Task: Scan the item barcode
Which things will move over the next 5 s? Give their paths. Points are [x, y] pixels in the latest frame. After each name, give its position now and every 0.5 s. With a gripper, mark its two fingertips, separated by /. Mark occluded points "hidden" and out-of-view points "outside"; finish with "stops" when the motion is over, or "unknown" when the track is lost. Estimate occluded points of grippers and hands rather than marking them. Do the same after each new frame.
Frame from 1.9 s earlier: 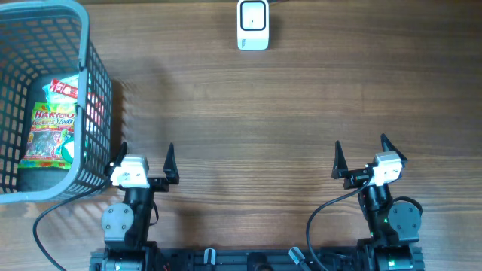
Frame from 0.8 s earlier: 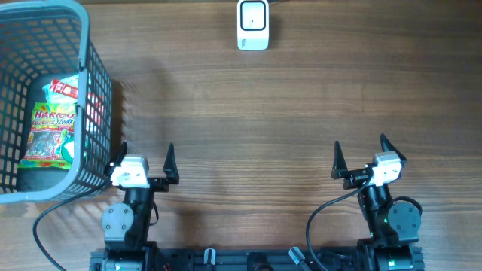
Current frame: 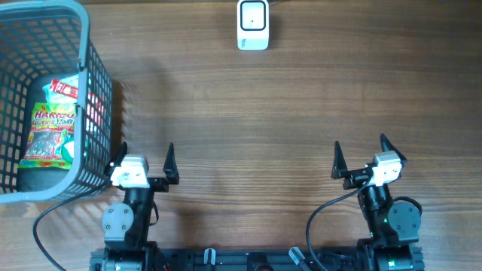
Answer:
robot's left gripper: [127, 143]/[169, 144] [127, 143]/[169, 144] [145, 139]/[185, 149] [149, 133]/[189, 148] [188, 115]/[215, 128] [188, 92]/[214, 106] [109, 51]/[157, 42] outside/[10, 42] [28, 142]/[54, 102] [58, 161]/[80, 127] [71, 168]/[91, 136]

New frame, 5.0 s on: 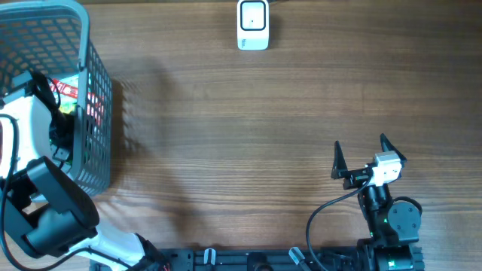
small jar with green lid: hidden hidden hidden hidden hidden hidden hidden [265, 128] [261, 120] hidden [261, 108]
robot's left gripper: [71, 168]/[91, 136] [71, 166]/[90, 133] [82, 167]/[93, 147] [30, 123]/[43, 98] [109, 82]/[131, 60] [245, 114]/[270, 104] [272, 113]/[290, 128] [270, 118]/[274, 139] [250, 84]/[246, 118] [271, 66]/[269, 107] [66, 39]/[130, 56]

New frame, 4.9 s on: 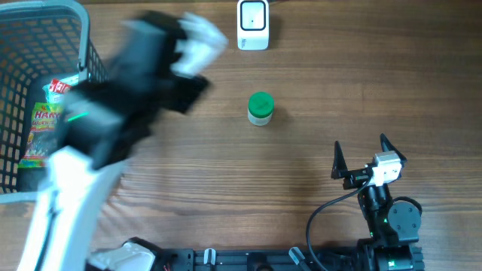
green Haribo candy bag: [49, 135] [49, 135] [51, 136] [53, 137] [56, 135] [26, 96] [35, 61] [184, 121] [220, 153] [225, 161] [227, 166]
red stick sachet: [77, 93] [77, 93] [77, 93] [77, 96] [78, 101] [78, 106] [78, 110] stops
robot's left gripper: [158, 38]/[199, 77] outside/[5, 60] [32, 127]/[65, 100] [47, 150]/[81, 129] [40, 151]/[74, 132] [55, 145]/[55, 145] [34, 63]/[35, 63] [202, 135]/[202, 135] [208, 136]/[244, 136] [228, 158]/[228, 158] [226, 149]/[248, 150]

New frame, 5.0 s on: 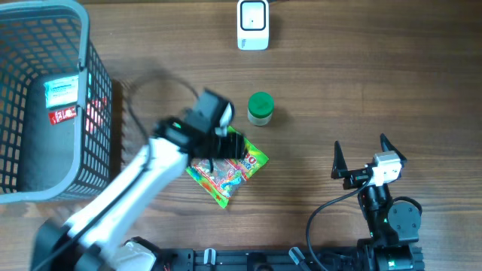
small red and white pack: [93, 118] [93, 118] [93, 118] [93, 118] [91, 118] [158, 106] [242, 91] [285, 107] [302, 144] [308, 159] [308, 159]
robot's left gripper: [226, 149]/[248, 150] [12, 78]/[59, 44] [38, 140]/[56, 107] [78, 146]/[96, 120] [87, 133]/[88, 131] [50, 96]/[50, 96] [168, 64]/[168, 64] [309, 145]/[309, 145] [285, 119]/[319, 134] [85, 38]/[137, 21] [25, 120]/[42, 81]

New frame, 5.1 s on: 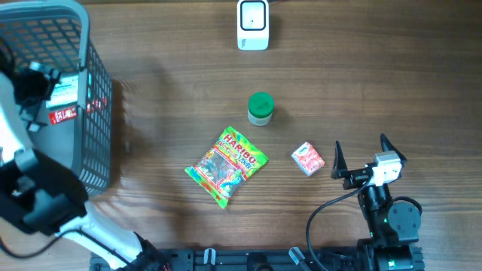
red stick sachet: [78, 110] [78, 110] [78, 109] [74, 111] [118, 62] [187, 134] [183, 138] stops
light teal wipes packet: [67, 90] [67, 90] [66, 87] [66, 87] hidden [66, 87] [66, 87] [66, 87] [66, 87] [66, 87] [75, 79]
robot's left gripper: [43, 120]/[60, 84] [68, 124]/[86, 94] [74, 123]/[83, 107] [69, 120]/[69, 120] [123, 60]/[123, 60] [187, 133]/[187, 133] [167, 107]/[173, 106] [13, 74]/[53, 35] [41, 125]/[48, 88] [61, 109]/[71, 76] [70, 94]/[70, 93]

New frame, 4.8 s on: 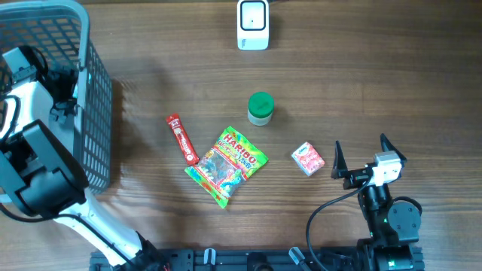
small red and white pack: [308, 159] [308, 159] [308, 159] [308, 159] [308, 159] [308, 159] [308, 159] [308, 159] [308, 159] [308, 155] [307, 149]
light teal wipes packet: [66, 87] [87, 67] [108, 47] [221, 115] [226, 114] stops
robot's left gripper: [62, 108]/[73, 77] [49, 76]/[49, 76] [103, 59]/[103, 59] [217, 114]/[217, 114] [184, 93]/[220, 79] outside [34, 19]/[115, 15] outside/[25, 106] outside/[29, 102] stops
robot's right gripper: [337, 142]/[379, 135] [337, 142]/[379, 135] [337, 142]/[379, 135] [337, 142]/[379, 135] [337, 142]/[379, 135] [337, 142]/[379, 135] [339, 140]/[377, 135] [314, 159]/[313, 162] [299, 167]/[306, 187] [312, 167]/[315, 171] [318, 143]/[318, 143]

